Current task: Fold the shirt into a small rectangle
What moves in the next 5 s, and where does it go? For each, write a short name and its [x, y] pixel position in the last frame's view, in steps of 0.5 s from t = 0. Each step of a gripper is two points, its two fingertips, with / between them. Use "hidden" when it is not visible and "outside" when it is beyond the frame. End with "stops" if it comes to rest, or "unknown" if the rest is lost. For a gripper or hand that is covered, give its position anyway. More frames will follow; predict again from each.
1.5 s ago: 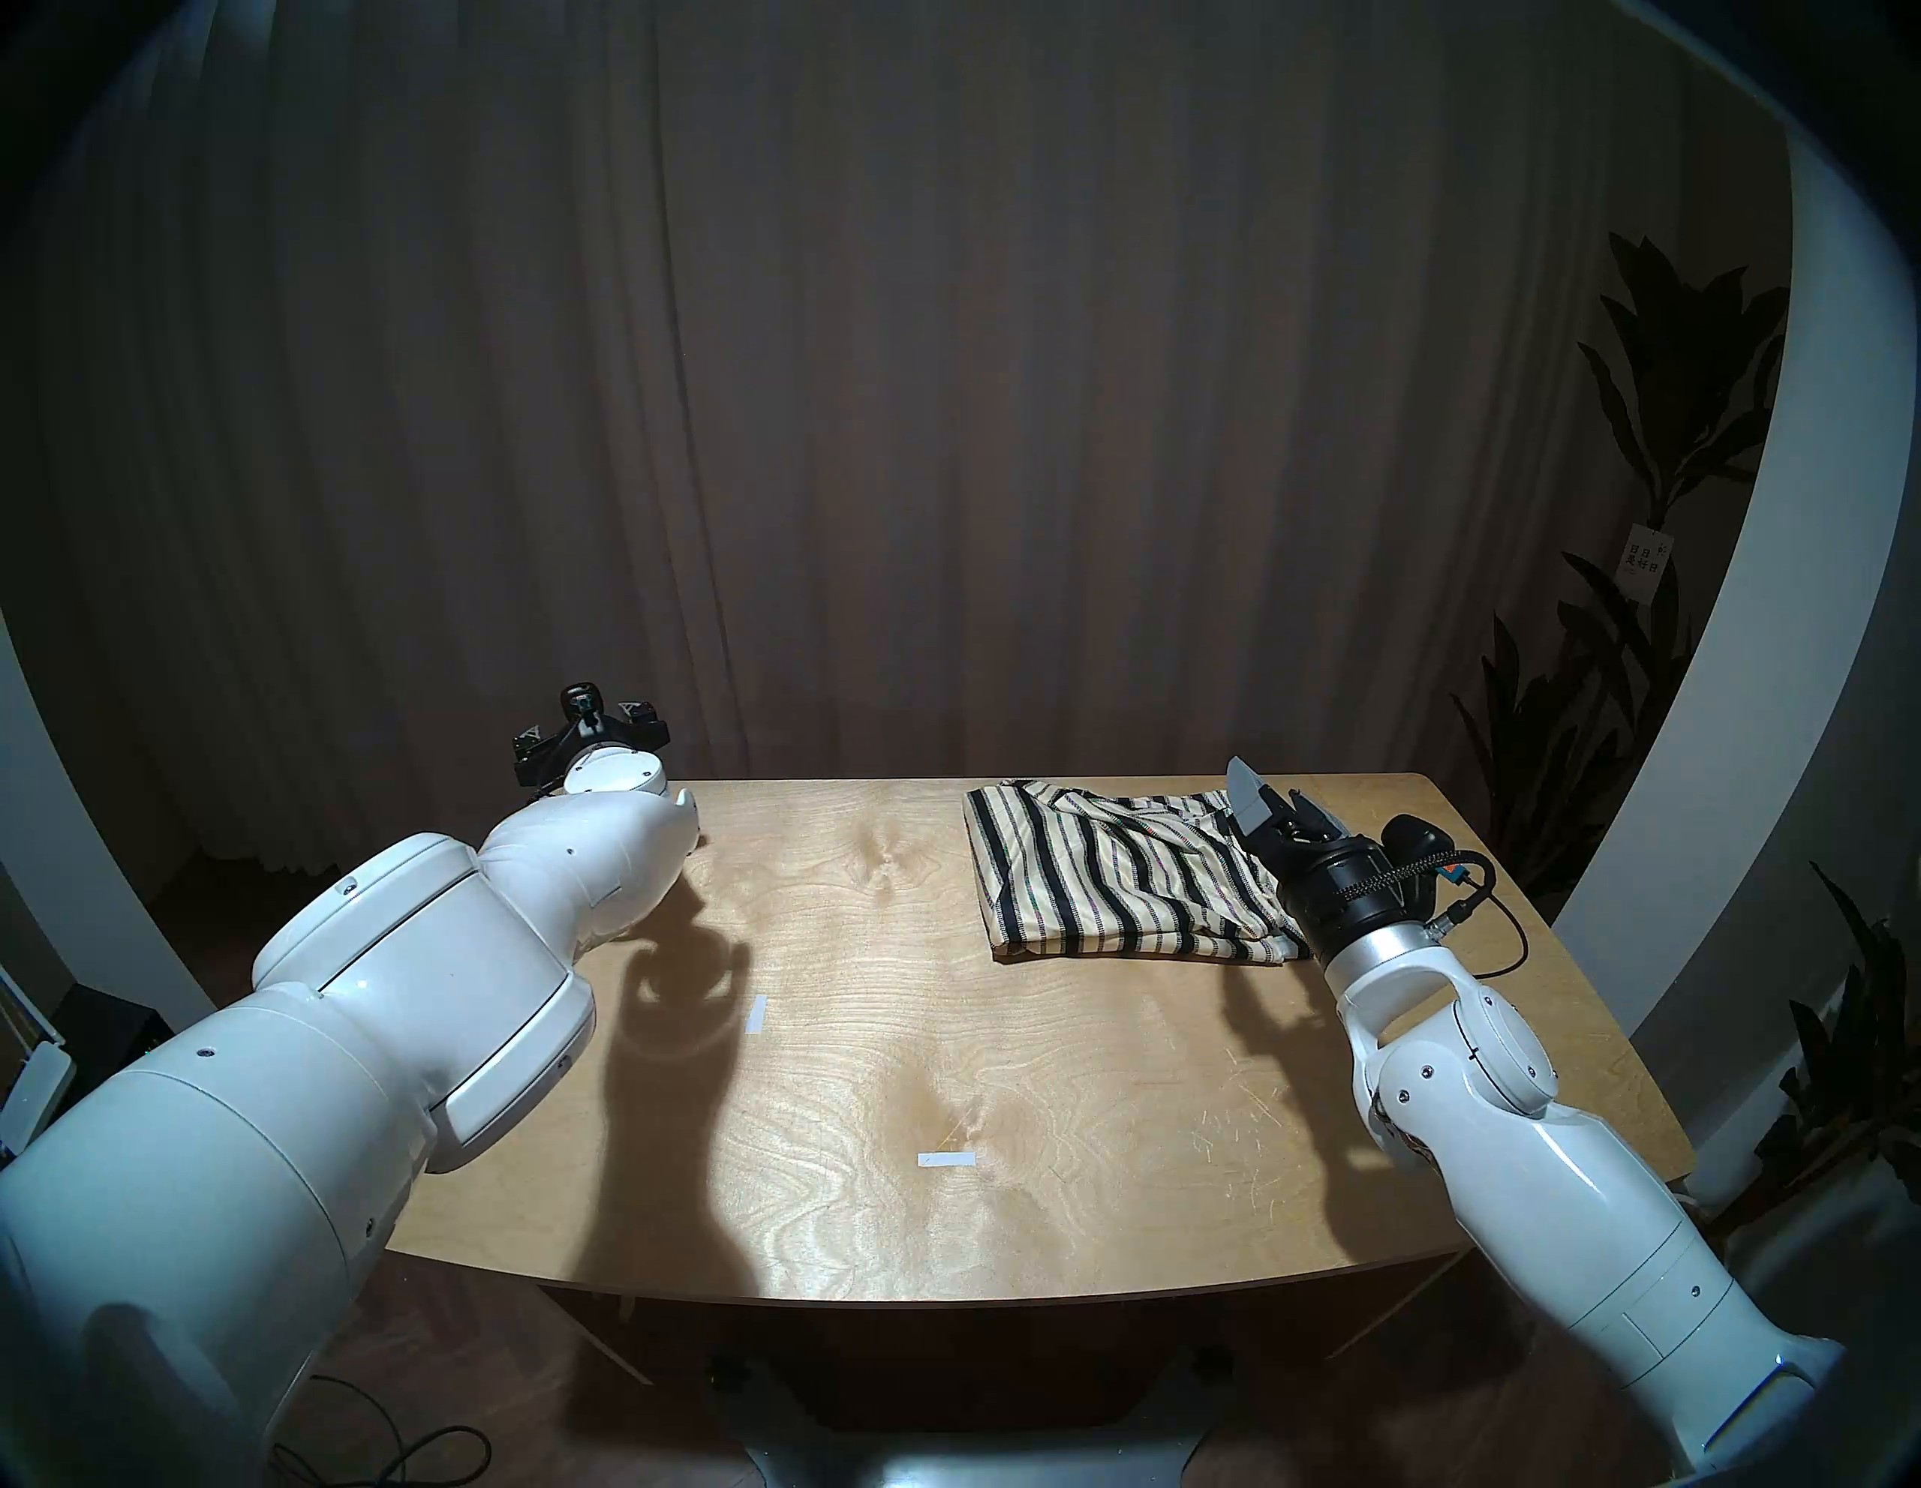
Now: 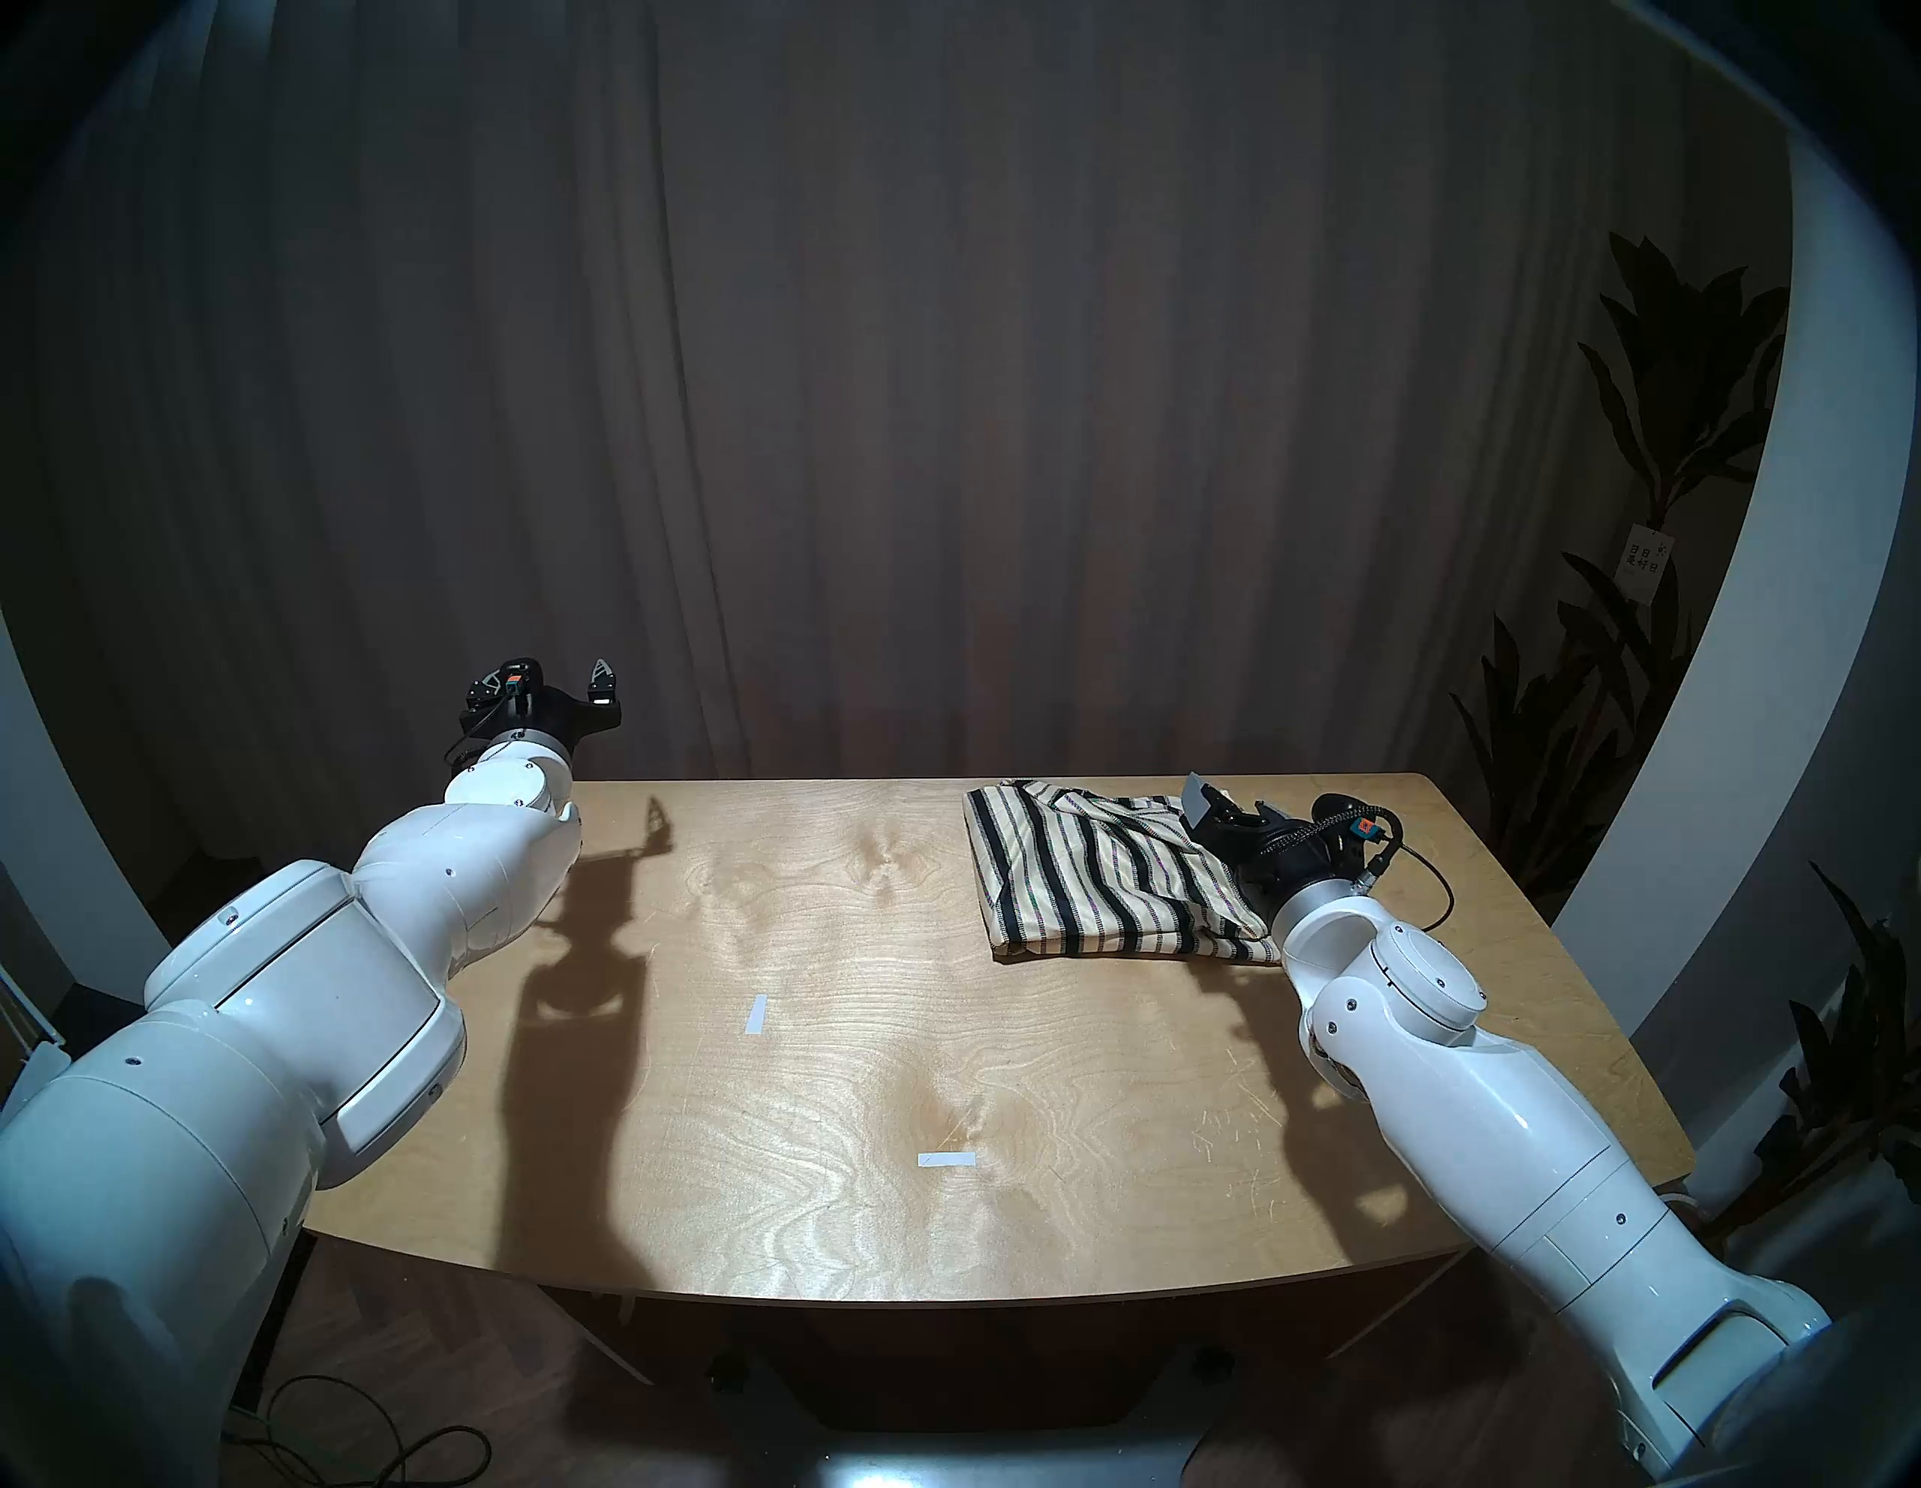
robot's left gripper: [519, 666]/[595, 663] [557, 677]/[630, 683] [598, 688]/[667, 699] [607, 657]/[674, 660] [629, 701]/[693, 699] [599, 711]/[665, 699] [596, 733]/[667, 721] [588, 742]/[665, 738] [558, 773]/[638, 772] [569, 787]/[643, 779] [571, 789]/[643, 783]
robot's right gripper: [1254, 801]/[1191, 774] [1244, 793]/[1179, 768] [1242, 782]/[1174, 759] [1231, 781]/[1162, 764] [1223, 771]/[1154, 757] [1216, 761]/[1148, 749] [1208, 754]/[1142, 744] [1199, 752]/[1134, 744] [1199, 758]/[1135, 751] [1205, 753]/[1140, 746] [1206, 744]/[1141, 737]

